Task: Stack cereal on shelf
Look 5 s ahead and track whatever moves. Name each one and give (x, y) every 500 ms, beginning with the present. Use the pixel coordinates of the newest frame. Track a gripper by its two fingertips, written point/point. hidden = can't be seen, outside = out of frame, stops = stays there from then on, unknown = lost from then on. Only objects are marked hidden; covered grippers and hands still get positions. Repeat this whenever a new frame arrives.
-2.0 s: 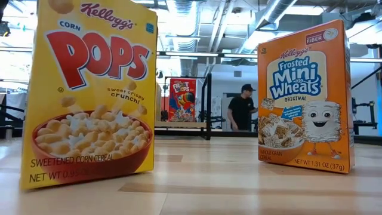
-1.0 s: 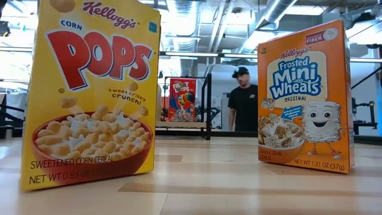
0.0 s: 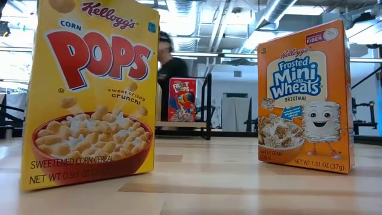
yellow Corn Pops box: (91, 90) (91, 90) (96, 90) (110, 85) (124, 80) (137, 77) (143, 86) (141, 95) (139, 98) stops
left gripper: outside outside outside outside outside (135, 59)/(138, 60) (140, 68)/(144, 69) (139, 78)/(142, 79) (138, 81)/(141, 82) stops

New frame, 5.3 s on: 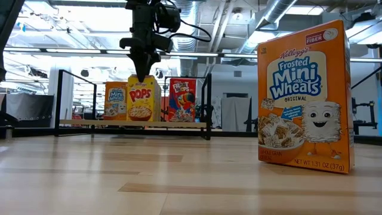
left gripper: (141, 82)/(144, 84) (140, 83)/(144, 84) (140, 83)/(144, 84) (140, 82)/(144, 83) (140, 81)/(145, 83) (152, 62)/(155, 56) (172, 32)/(173, 12) outside outside outside (316, 0)/(329, 24)

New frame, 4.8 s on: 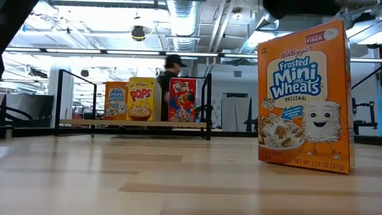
orange Mini Wheats box: (306, 98) (306, 98) (306, 98) (306, 98) (306, 98) (305, 98) (298, 93) (261, 63) (192, 23) (126, 22) (96, 47)
left gripper: (328, 0)/(334, 14) (300, 4)/(319, 33) (280, 18)/(303, 44) (275, 33)/(295, 49) (281, 41)/(293, 50) (283, 43)/(293, 50) (282, 42)/(291, 48) (279, 38)/(286, 43) outside outside (96, 25)/(100, 28)

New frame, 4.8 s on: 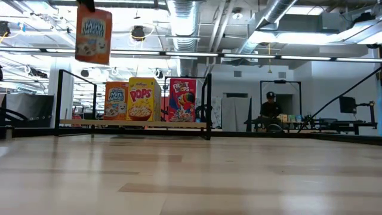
orange Mini Wheats box: (94, 36) (100, 64) (106, 79) (112, 91) (112, 95) (113, 98) stops
left gripper: (93, 13)/(97, 15) (101, 45)/(105, 47) (106, 60)/(110, 62) (111, 73)/(115, 75) (111, 77)/(116, 79) (112, 80)/(116, 81) (110, 82)/(115, 83) (110, 82)/(114, 82) (109, 79)/(115, 80) (115, 56)/(117, 54) outside

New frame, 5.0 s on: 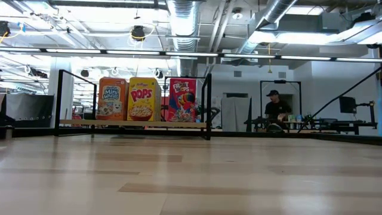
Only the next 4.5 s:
left gripper: outside outside (102, 16)/(100, 2) (103, 39)/(101, 19) (107, 59)/(106, 41) (107, 72)/(105, 53) (106, 76)/(105, 58) stops
right gripper: outside outside outside outside outside (306, 23)/(318, 10) (303, 47)/(313, 35) (306, 76)/(315, 67) (309, 86)/(319, 78) (309, 86)/(319, 78)

